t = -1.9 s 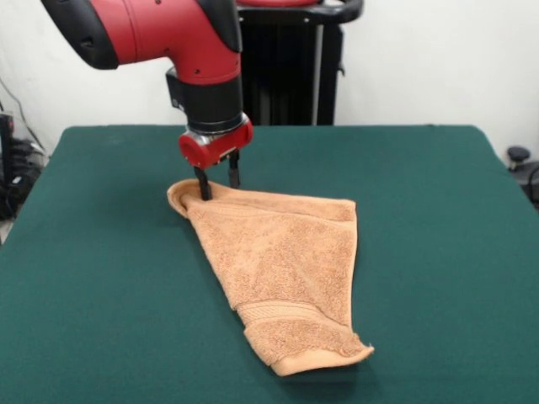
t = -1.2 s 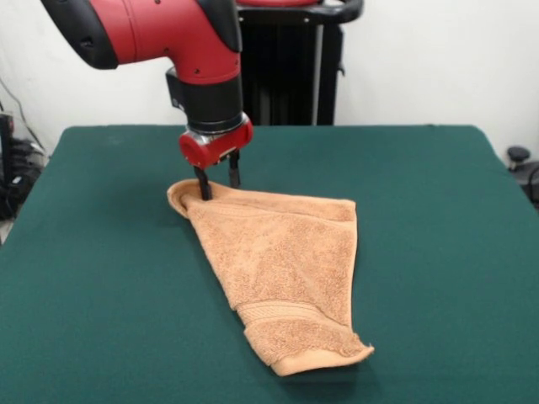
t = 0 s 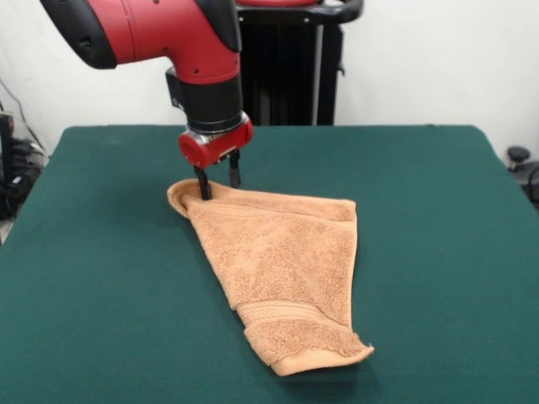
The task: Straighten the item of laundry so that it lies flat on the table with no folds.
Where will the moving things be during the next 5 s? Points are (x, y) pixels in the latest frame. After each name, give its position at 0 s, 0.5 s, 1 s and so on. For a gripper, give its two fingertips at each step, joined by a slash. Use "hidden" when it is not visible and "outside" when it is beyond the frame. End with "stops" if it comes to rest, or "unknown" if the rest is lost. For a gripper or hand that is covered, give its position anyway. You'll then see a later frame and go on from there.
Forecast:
gripper: (236, 187)/(216, 199) (236, 186)/(216, 198) (236, 186)/(216, 198) (234, 185)/(213, 196) (233, 183)/(212, 194) (228, 181)/(207, 192) (228, 181)/(207, 192) (228, 181)/(207, 192) (228, 180)/(206, 191) stops

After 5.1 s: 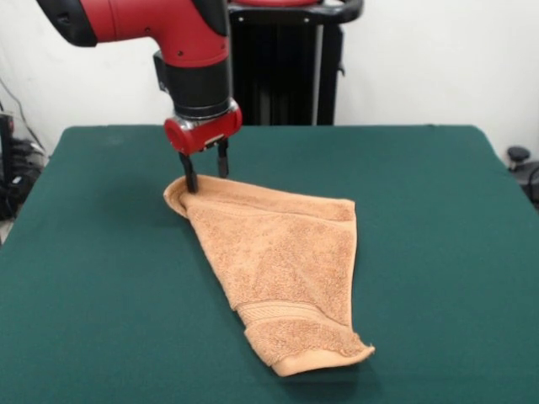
peach towel: (280, 263) (280, 263) (279, 262) (279, 262) (279, 262) (278, 262) (276, 260) (271, 257) (268, 255) stops
gripper: (224, 177)/(202, 188) (219, 175)/(197, 186) (216, 174)/(193, 184) (216, 174)/(193, 184) (216, 174)/(193, 184) (216, 174)/(193, 184) (211, 173)/(187, 183) (202, 170)/(178, 180) (196, 170)/(171, 179) stops

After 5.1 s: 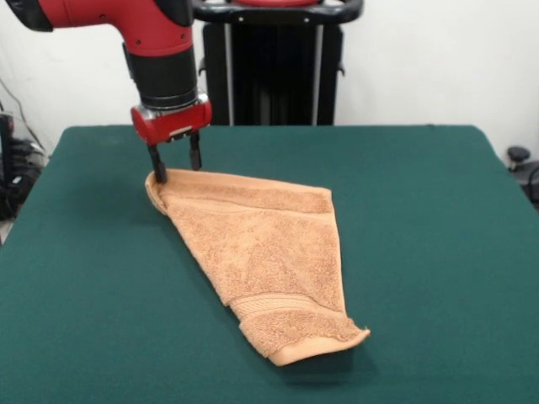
gripper: (196, 170)/(171, 179) (194, 171)/(168, 180) (184, 174)/(157, 184) (189, 178)/(163, 187) (196, 179)/(171, 189) (227, 181)/(202, 192) (246, 183)/(222, 194) (250, 178)/(228, 189) (281, 173)/(261, 184) (297, 170)/(277, 181) (290, 171)/(267, 181)

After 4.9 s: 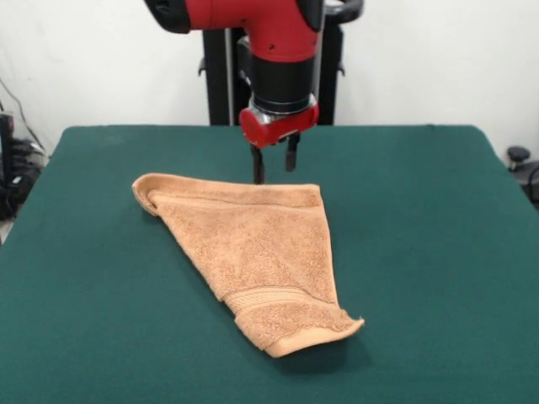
gripper: (291, 170)/(269, 180) (282, 180)/(256, 189) (287, 194)/(258, 202) (302, 204)/(270, 211) (310, 209)/(277, 216) (307, 214)/(273, 220) (303, 216)/(266, 221) (314, 215)/(276, 220) (355, 238)/(311, 245) (359, 261)/(313, 267) (269, 297)/(223, 301)

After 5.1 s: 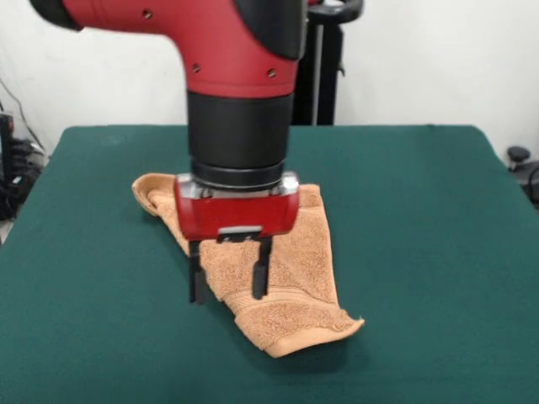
gripper: (262, 299)/(217, 302) (266, 303)/(223, 307) (281, 304)/(239, 309) (283, 303)/(241, 308) (294, 289)/(254, 294) (284, 250)/(243, 254) (281, 249)/(240, 253) (283, 246)/(242, 250) (279, 249)/(240, 254) (276, 258)/(240, 263) (274, 259)/(239, 265)

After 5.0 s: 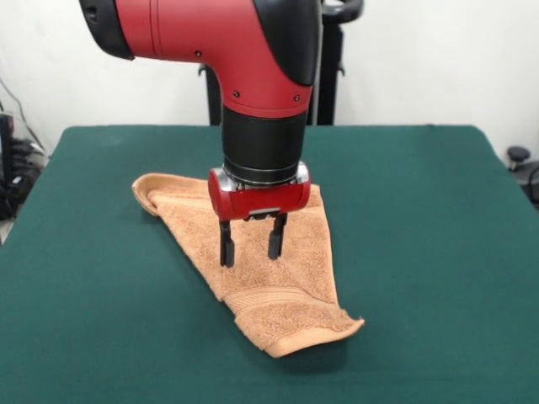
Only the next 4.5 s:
gripper: (274, 259)/(239, 265) (273, 259)/(238, 265) (267, 259)/(233, 265) (260, 259)/(225, 264) (262, 261)/(228, 267) (264, 261)/(230, 267) (264, 260)/(230, 266) (263, 257)/(229, 262) (287, 253)/(253, 259) (288, 243)/(253, 248)

